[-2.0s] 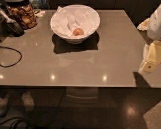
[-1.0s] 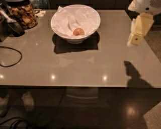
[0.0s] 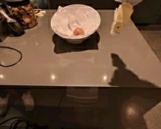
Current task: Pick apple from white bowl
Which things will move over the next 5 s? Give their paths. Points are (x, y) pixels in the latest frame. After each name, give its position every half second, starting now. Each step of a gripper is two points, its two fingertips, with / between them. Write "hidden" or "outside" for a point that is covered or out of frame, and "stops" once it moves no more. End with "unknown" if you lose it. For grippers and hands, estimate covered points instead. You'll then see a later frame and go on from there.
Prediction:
yellow-fingered robot gripper: (114, 35)/(116, 21) (105, 28)/(106, 15) (97, 24)/(99, 12) (89, 21)/(91, 9) (87, 20)/(89, 9) (84, 22)/(86, 11) (81, 23)/(83, 12) (80, 23)/(82, 13) (79, 24)/(80, 15) (78, 27)/(80, 18) (78, 31)/(80, 20)

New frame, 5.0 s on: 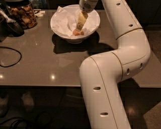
yellow-fingered robot gripper: (78, 31)/(80, 20) (78, 31)/(80, 21) (78, 31)/(80, 22) (78, 32)/(79, 23) (77, 33)/(79, 25) (77, 35)/(79, 27) (78, 36)/(79, 28) (79, 37)/(80, 30) (80, 38)/(80, 31) (79, 39)/(80, 32) (79, 39)/(80, 32)

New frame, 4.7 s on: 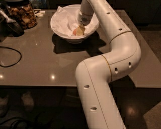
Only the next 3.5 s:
red-orange apple: (78, 34) (78, 34) (78, 34) (79, 32) (80, 25) (81, 18) (83, 10) (84, 5)
yellow-fingered robot gripper: (79, 39)/(80, 32) (79, 39)/(80, 32) (79, 39)/(80, 33) (79, 36)/(80, 30) (79, 30)/(81, 23) (81, 24)/(82, 16) (83, 17)/(84, 9) (84, 12)/(85, 4)

